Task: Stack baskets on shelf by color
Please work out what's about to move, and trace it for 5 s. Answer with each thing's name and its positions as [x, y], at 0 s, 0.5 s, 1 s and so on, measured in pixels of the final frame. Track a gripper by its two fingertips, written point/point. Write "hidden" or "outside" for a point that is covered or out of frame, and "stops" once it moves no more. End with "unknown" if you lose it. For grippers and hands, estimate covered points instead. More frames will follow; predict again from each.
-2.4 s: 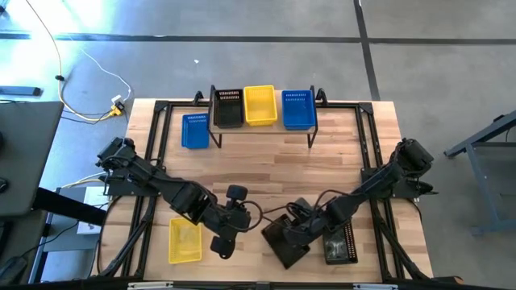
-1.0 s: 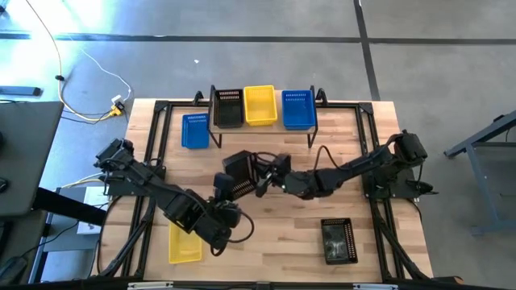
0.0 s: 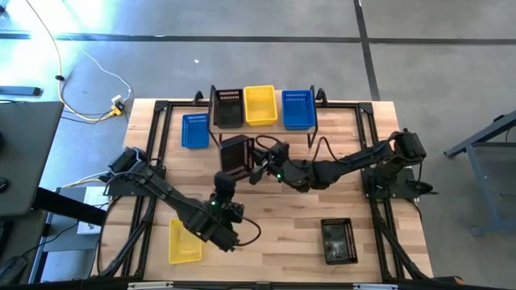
black plastic basket: [237, 158] [237, 160] [235, 162] [231, 156] [226, 144] [220, 132] [222, 115] [226, 106] stops
robot's left gripper: [235, 184]/[233, 189] [234, 181]/[233, 186] [231, 177]/[230, 182] [231, 180]/[231, 180] [229, 184]/[229, 185] [226, 165]/[226, 165] [223, 138]/[223, 138] [227, 126]/[227, 126] [230, 116]/[230, 116] [229, 119]/[229, 119] [228, 120]/[228, 120]
robot's right gripper: [248, 148]/[248, 148] [248, 153]/[248, 153] [247, 159]/[247, 159] [247, 160]/[247, 160] [248, 157]/[251, 153] [255, 163]/[258, 156] [263, 163]/[265, 155] stops

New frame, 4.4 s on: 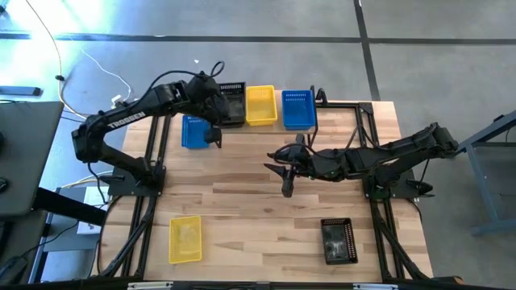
robot's left gripper: [230, 119]/[230, 119] [227, 120]/[227, 120] [228, 120]/[228, 121] [224, 112]/[225, 119] [222, 114]/[223, 124] [204, 136]/[204, 145] [190, 144]/[191, 153] stops
robot's right gripper: [264, 164]/[267, 157] [265, 164]/[267, 157] [264, 164]/[267, 157] [264, 164]/[267, 157] [264, 169]/[266, 162] [266, 175]/[268, 168] [270, 177]/[271, 169] stops

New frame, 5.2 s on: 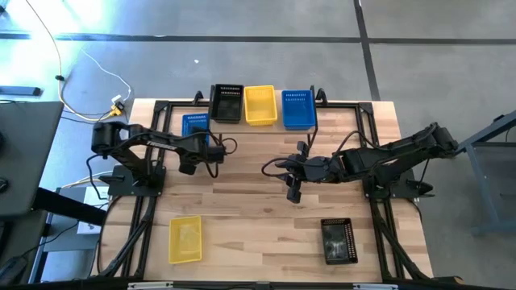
blue plastic basket: [195, 130] [196, 132] [191, 134] [188, 137] [190, 147] [198, 162] [218, 153] [229, 135] [232, 126] [230, 125] [228, 139]
robot's left gripper: [193, 143]/[191, 151] [193, 146]/[192, 149] [184, 151]/[184, 151] [186, 156]/[186, 156] [181, 169]/[181, 169] [187, 185]/[187, 185] [208, 173]/[208, 173] [222, 149]/[222, 149] [219, 143]/[219, 143] [218, 141]/[218, 141] [213, 149]/[213, 149]
robot's right gripper: [273, 175]/[275, 167] [273, 175]/[275, 167] [273, 175]/[275, 167] [273, 175]/[275, 167] [273, 177]/[275, 170] [273, 177]/[275, 171] [272, 160]/[276, 154] [267, 134]/[271, 128] [266, 108]/[271, 104] [254, 125]/[259, 123] [244, 141]/[249, 143]

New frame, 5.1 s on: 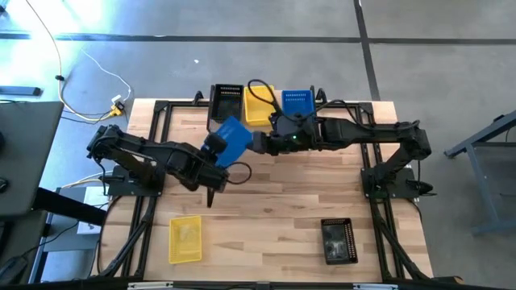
blue plastic basket: [228, 143] [229, 167] [234, 171] [235, 172] [239, 172] [249, 165] [260, 145] [281, 116] [303, 100] [310, 101] [308, 104]
robot's left gripper: [212, 156]/[212, 156] [209, 174]/[209, 174] [214, 176]/[214, 176] [215, 175]/[215, 175] [220, 174]/[218, 175] [222, 171]/[215, 177] [219, 165]/[214, 172] [219, 156]/[217, 165] [221, 151]/[222, 160] [222, 150]/[225, 159] [223, 147]/[226, 156]
robot's right gripper: [245, 146]/[251, 147] [256, 154]/[262, 152] [255, 157]/[261, 155] [253, 165]/[259, 164] [257, 164]/[257, 164] [262, 157]/[262, 157] [273, 135]/[273, 135] [289, 99]/[289, 99] [310, 77]/[310, 77] [311, 80]/[311, 80] [308, 86]/[308, 86]

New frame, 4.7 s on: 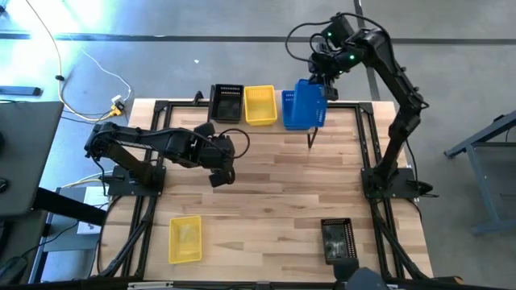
blue plastic basket: [310, 103] [308, 105] [306, 104] [304, 105] [303, 107] [302, 108] stops
robot's left gripper: [223, 149]/[226, 158] [223, 144]/[226, 153] [222, 140]/[226, 149] [223, 141]/[225, 149] [223, 140]/[225, 149] [222, 141]/[225, 149] [222, 140]/[225, 149] [219, 124]/[221, 133] [207, 113]/[211, 122] [204, 111]/[207, 121] [204, 111]/[207, 121]
robot's right gripper: [309, 84]/[309, 84] [307, 86]/[307, 86] [306, 85]/[306, 85] [303, 85]/[303, 85] [304, 86]/[304, 86] [303, 87]/[302, 83] [304, 94]/[305, 90] [310, 86]/[313, 83] [314, 85]/[317, 83] [326, 108]/[330, 106] [317, 116]/[321, 114]

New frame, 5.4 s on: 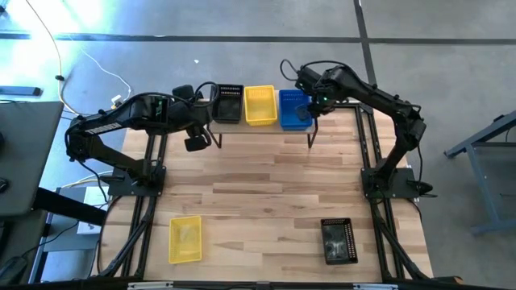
yellow plastic basket: [185, 239] [185, 239] [185, 239] [185, 239] [185, 239] [185, 239] [185, 239] [188, 239] [199, 239] [215, 222] [230, 189]
robot's left gripper: [204, 111]/[206, 121] [207, 130]/[208, 139] [197, 149]/[202, 156] [190, 184]/[196, 189] [178, 210]/[185, 214] [169, 228]/[177, 230] [165, 232]/[173, 235] [169, 238]/[177, 240] [180, 238]/[180, 238] [203, 222]/[203, 222] [218, 189]/[218, 189]
robot's right gripper: [314, 115]/[318, 114] [321, 113]/[325, 111] [312, 120]/[315, 117] [306, 134]/[308, 130] stops

